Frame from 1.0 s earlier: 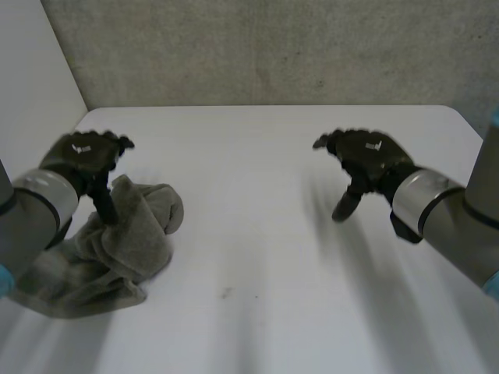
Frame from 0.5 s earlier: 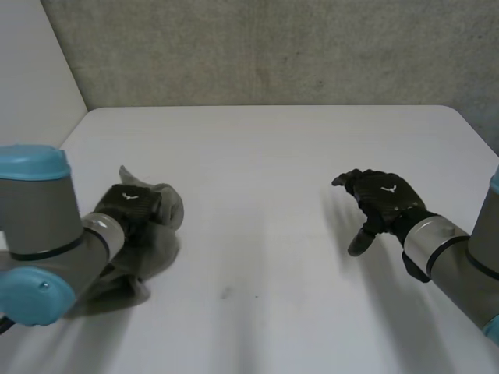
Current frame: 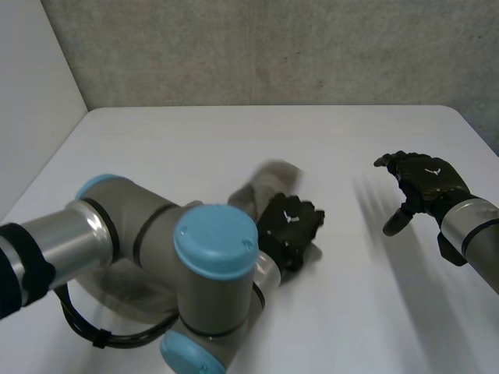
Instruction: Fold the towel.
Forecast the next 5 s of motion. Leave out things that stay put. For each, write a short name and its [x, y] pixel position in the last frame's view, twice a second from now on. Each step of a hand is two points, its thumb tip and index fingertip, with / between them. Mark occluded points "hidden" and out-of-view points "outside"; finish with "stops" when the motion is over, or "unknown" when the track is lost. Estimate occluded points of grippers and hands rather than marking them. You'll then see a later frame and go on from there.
gray towel: [199, 249] [210, 256] [211, 257] [203, 143] [239, 201] [251, 245] [249, 250] [245, 249] [241, 245] [236, 244] [253, 200]
left hand: [296, 266]/[320, 223] [170, 233]/[188, 177] [125, 266]/[135, 228] [116, 133]/[121, 111] [142, 223]/[151, 203] [144, 279]/[156, 251] [114, 284]/[124, 245] [106, 270]/[115, 233] [113, 241]/[121, 217] [127, 220]/[136, 204] [131, 162]/[140, 149]
right hand: [388, 232]/[375, 164] [375, 227]/[356, 161] [293, 236]/[258, 182] [320, 80]/[307, 56] [341, 202]/[325, 181] [365, 289]/[322, 232] [297, 251]/[262, 207] [272, 230]/[238, 187] [276, 219]/[236, 170] [256, 230]/[209, 178] [277, 153]/[257, 127]

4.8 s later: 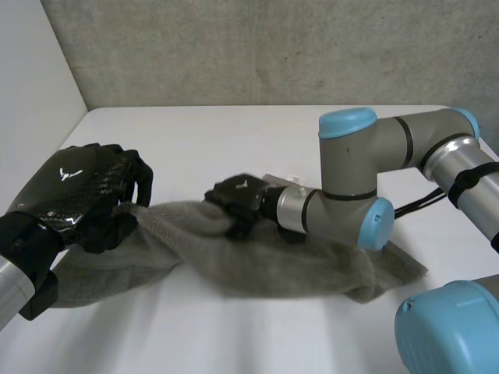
gray towel: [234, 248] [282, 129] [295, 151] [308, 174] [321, 196] [288, 200] [262, 194] [261, 187] [260, 188] [257, 197] [257, 198]
left hand: [133, 221]/[142, 206] [129, 74]/[137, 62] [181, 120]/[185, 100] [232, 166]/[232, 137] [283, 213]/[279, 175] [212, 177]/[215, 156] [178, 150]/[185, 131] [176, 155]/[184, 136] [163, 175]/[170, 157] [155, 187]/[161, 170] [150, 187]/[156, 171]
right hand: [233, 235]/[208, 203] [343, 31]/[329, 14] [348, 72]/[330, 46] [352, 112]/[330, 77] [357, 153]/[331, 109] [354, 175]/[330, 136] [336, 167]/[317, 138] [324, 183]/[301, 159] [329, 226]/[302, 188] [344, 248]/[323, 192] [350, 252]/[337, 204]

